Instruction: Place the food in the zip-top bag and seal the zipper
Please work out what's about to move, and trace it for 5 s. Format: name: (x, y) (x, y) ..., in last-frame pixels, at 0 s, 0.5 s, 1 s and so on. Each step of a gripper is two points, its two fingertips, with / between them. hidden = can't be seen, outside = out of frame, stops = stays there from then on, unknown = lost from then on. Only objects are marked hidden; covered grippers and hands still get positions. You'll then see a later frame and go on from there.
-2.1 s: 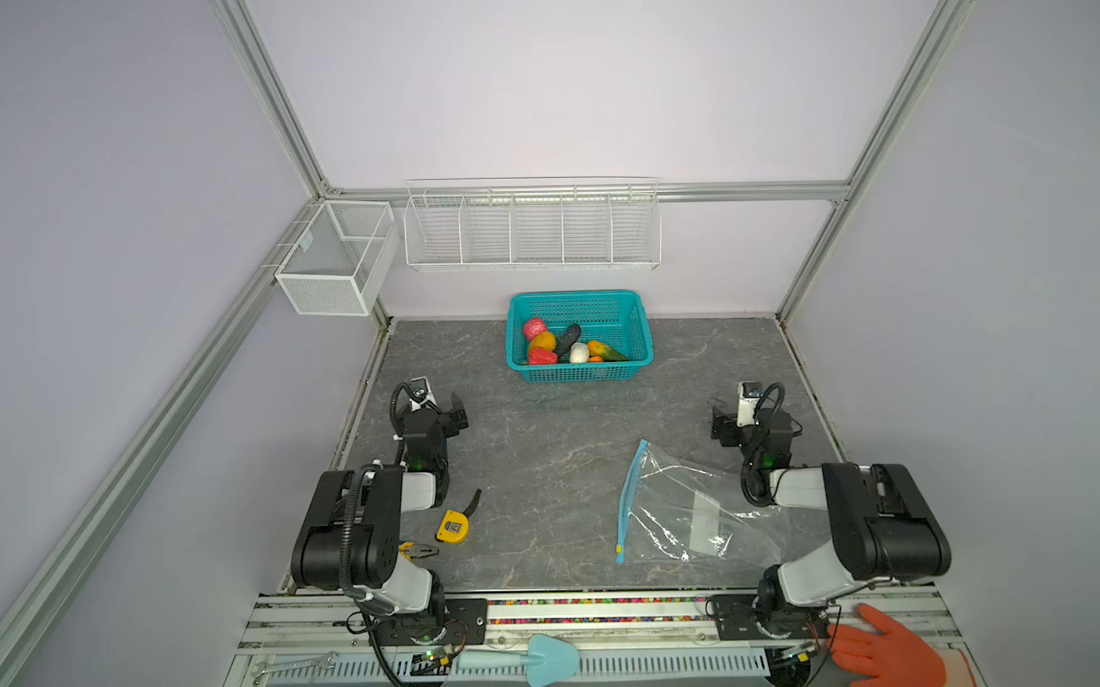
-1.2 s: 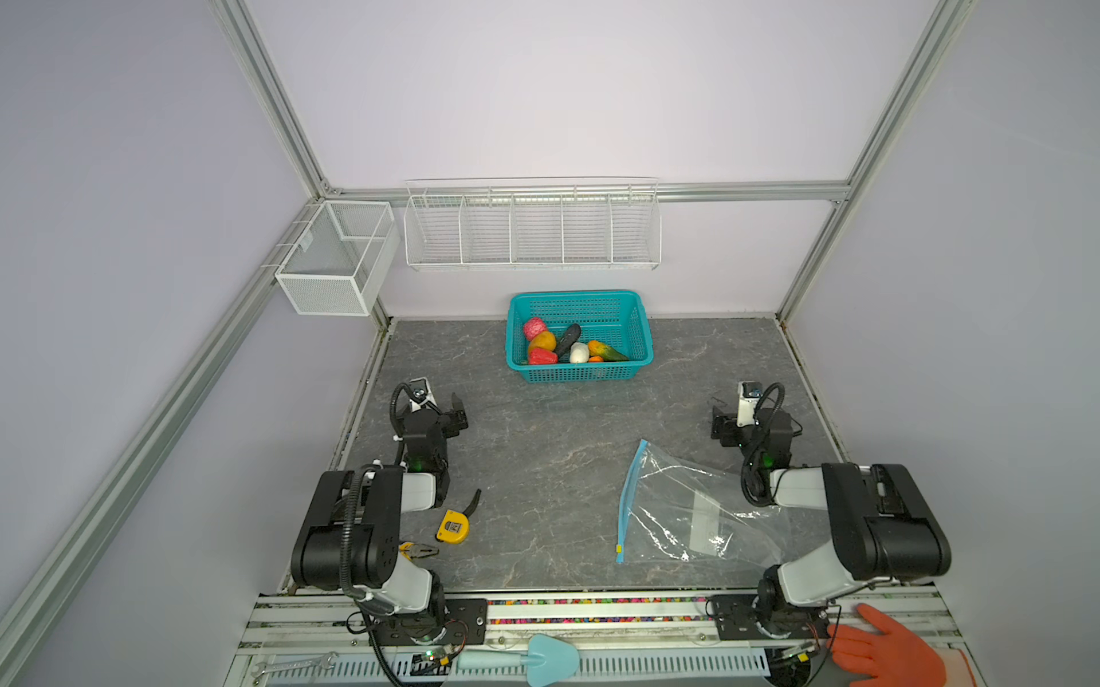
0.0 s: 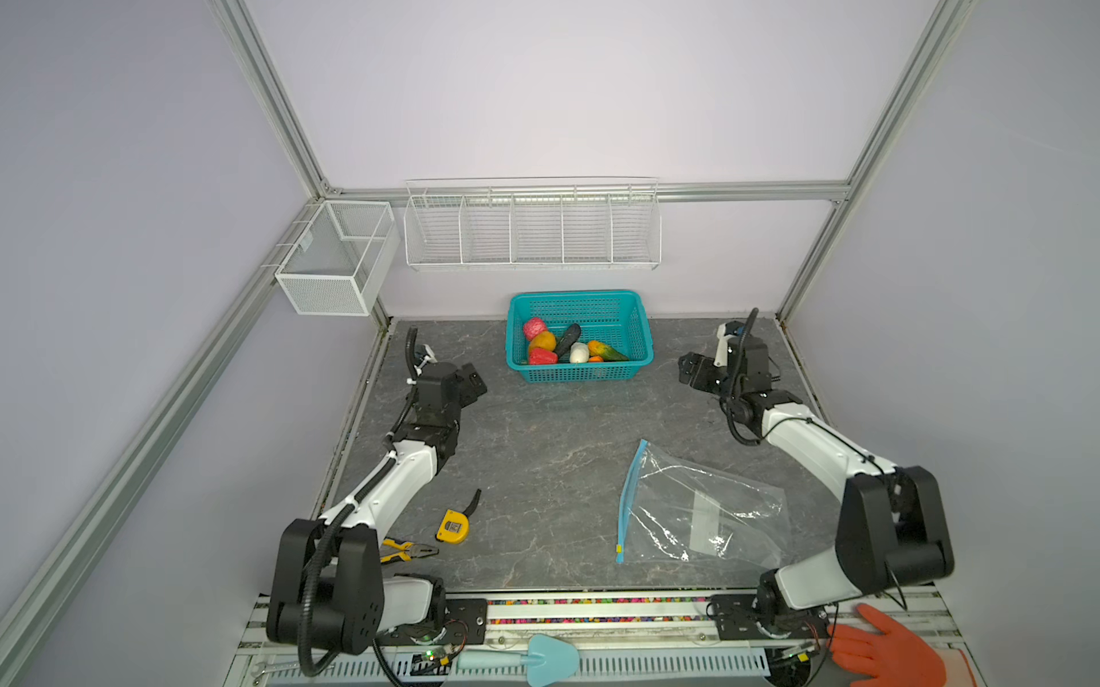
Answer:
teal plastic basket: (579, 337) (579, 337) (579, 337) (576, 340) (572, 343) (563, 356) (551, 370) (547, 377) stops
dark eggplant: (567, 338) (567, 338) (567, 338) (565, 343) (562, 347) (553, 361) (544, 376) (542, 383) stops
pink round fruit: (534, 328) (534, 328) (534, 328) (530, 331) (526, 333) (516, 343) (506, 355) (502, 364) stops
yellow-orange mango: (541, 343) (541, 343) (541, 343) (538, 346) (534, 349) (524, 361) (512, 375) (509, 384) stops
red bell pepper: (543, 357) (543, 357) (543, 357) (539, 361) (534, 364) (523, 378) (508, 394) (505, 406) (507, 410) (507, 410) hidden
white oval vegetable: (579, 354) (579, 354) (579, 354) (579, 357) (579, 361) (571, 374) (561, 392) (562, 400) stops
yellow-green papaya: (607, 350) (607, 350) (607, 350) (605, 354) (603, 357) (596, 370) (586, 385) stops
small orange fruit: (595, 359) (595, 359) (595, 359) (596, 363) (598, 368) (591, 381) (584, 398) (587, 405) (595, 405) stops
left gripper: (486, 388)/(471, 366) (509, 352)/(493, 330) (526, 328)/(517, 311) (523, 332)/(517, 317) (521, 337)/(516, 323) (510, 349)/(505, 337) (499, 364)/(493, 351) (492, 366)/(484, 348) (499, 370)/(488, 348) (533, 397)/(522, 376) (559, 420)/(551, 402)
right gripper: (679, 376)/(686, 356) (646, 349)/(653, 328) (629, 330)/(632, 314) (620, 336)/(624, 322) (610, 342)/(615, 330) (599, 356)/(605, 345) (587, 377)/(593, 365) (590, 380)/(595, 364) (609, 386)/(614, 364) (647, 430)/(652, 407) (678, 468)/(685, 447)

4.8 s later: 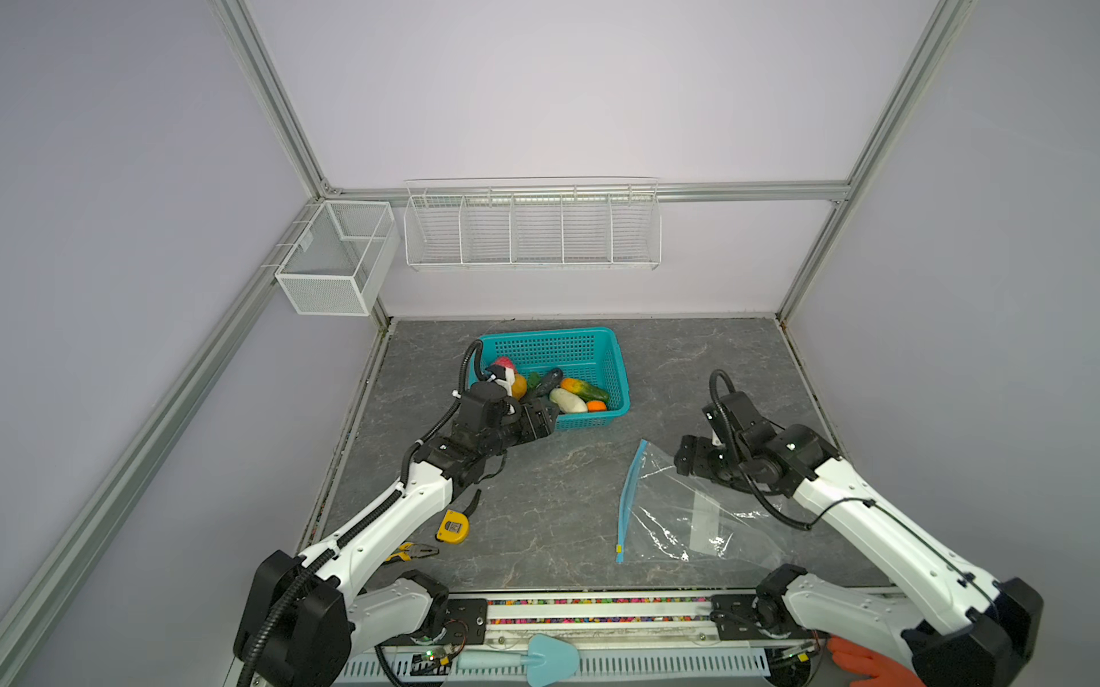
clear zip-top bag: (699, 512) (700, 511) (701, 510) (701, 503) (698, 490) (696, 484) (696, 484) (696, 484) (696, 484) (698, 484) (705, 481)
left gripper: (559, 419)/(550, 400) (559, 421)/(552, 404) (560, 424)/(553, 408) (560, 425)/(555, 410) (560, 427)/(554, 411) (553, 433)/(548, 418) (535, 438)/(529, 423) stops
right gripper: (674, 465)/(681, 443) (684, 471)/(690, 452) (693, 476)/(699, 461) (688, 466)/(692, 454) (674, 448)/(677, 435) (652, 453)/(654, 431) (629, 502)/(631, 480) (615, 534)/(617, 514) (620, 534)/(622, 514) (626, 530)/(626, 512) (635, 522)/(634, 507)

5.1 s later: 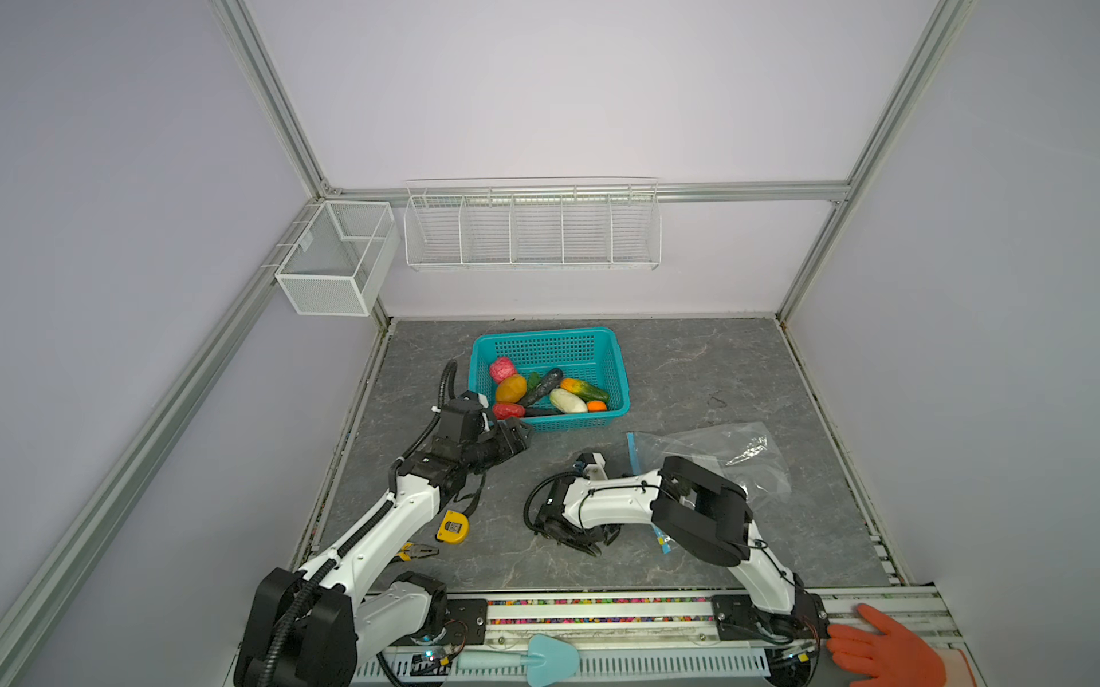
clear zip-top bag: (708, 479) (712, 479) (714, 479) (716, 478) (714, 476) (704, 462) (692, 444) (689, 433) (687, 427) stops
left gripper: (529, 441)/(524, 426) (529, 441)/(524, 426) (529, 441)/(524, 426) (529, 441)/(524, 426) (531, 441)/(525, 426) (558, 435)/(554, 420) (591, 426)/(589, 412) (622, 419)/(620, 406) (629, 418)/(627, 408) stops
right gripper: (638, 520)/(636, 507) (642, 516)/(640, 503) (649, 511)/(645, 500) (652, 509)/(648, 500) (652, 506)/(650, 500) (648, 484)/(646, 479) (644, 459)/(642, 452) (650, 444)/(648, 437) (652, 439)/(650, 432) stops

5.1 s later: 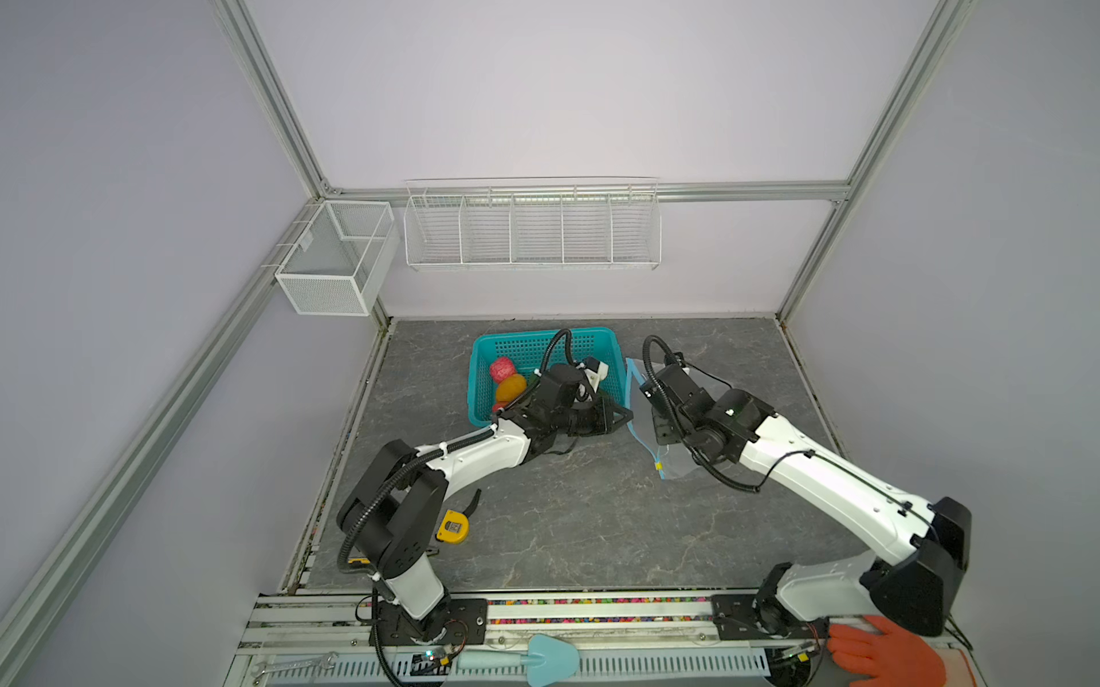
left gripper: (632, 417)/(631, 412) (628, 416)/(626, 411) (626, 416)/(624, 410) (626, 416)/(624, 410) (628, 416)/(626, 410) (631, 415)/(629, 410) (634, 409)/(632, 402) (634, 409)/(632, 402) (631, 409)/(629, 402) (629, 412)/(627, 398) (608, 402)/(605, 387)
right gripper: (657, 431)/(655, 424) (645, 420)/(644, 413) (637, 413)/(636, 407) (635, 412)/(633, 405) (640, 414)/(638, 408) (648, 421)/(646, 414) (646, 423)/(644, 416) stops

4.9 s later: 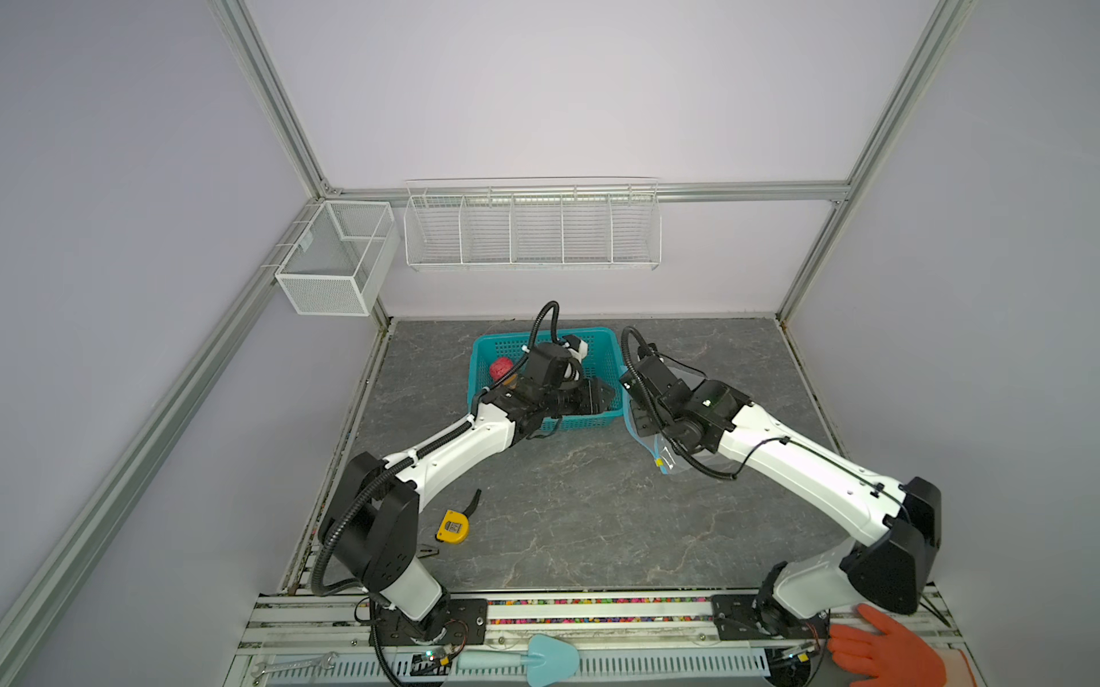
dark eggplant: hidden hidden (543, 385) (543, 385) (543, 385) (543, 385) (542, 382) (538, 375) (534, 369) (539, 363) (548, 359)
left gripper: (615, 402)/(612, 388) (581, 402)/(579, 385) (569, 381)/(553, 380) (570, 381)/(551, 375) (568, 381)/(549, 372) (565, 381)/(548, 371) (560, 376)/(546, 366) (556, 366)/(541, 357) (552, 356)/(536, 349) (549, 347)/(535, 340) (549, 340)/(536, 330)

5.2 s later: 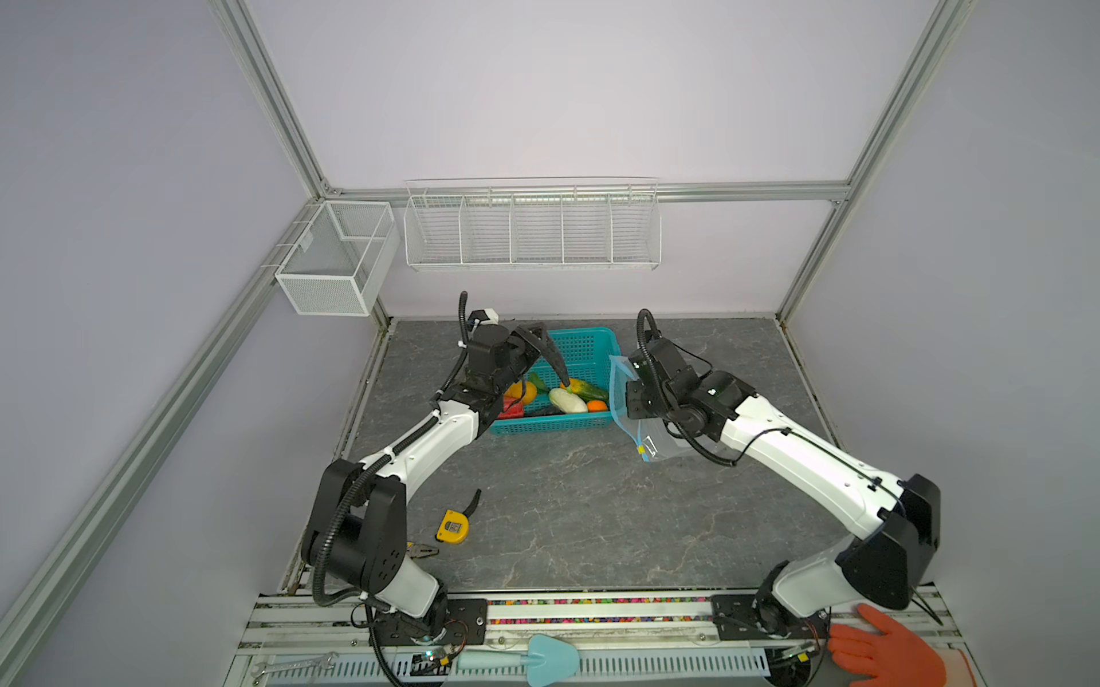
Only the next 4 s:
dark eggplant: (552, 357) (579, 352) (593, 359) (599, 372) (604, 379) (609, 384) (610, 390) stops
left gripper: (548, 337)/(536, 326) (567, 333)/(559, 318) (581, 340)/(572, 325) (590, 353)/(581, 337) (596, 360)/(587, 345) (602, 366)/(593, 351) (605, 374)/(597, 359) stops

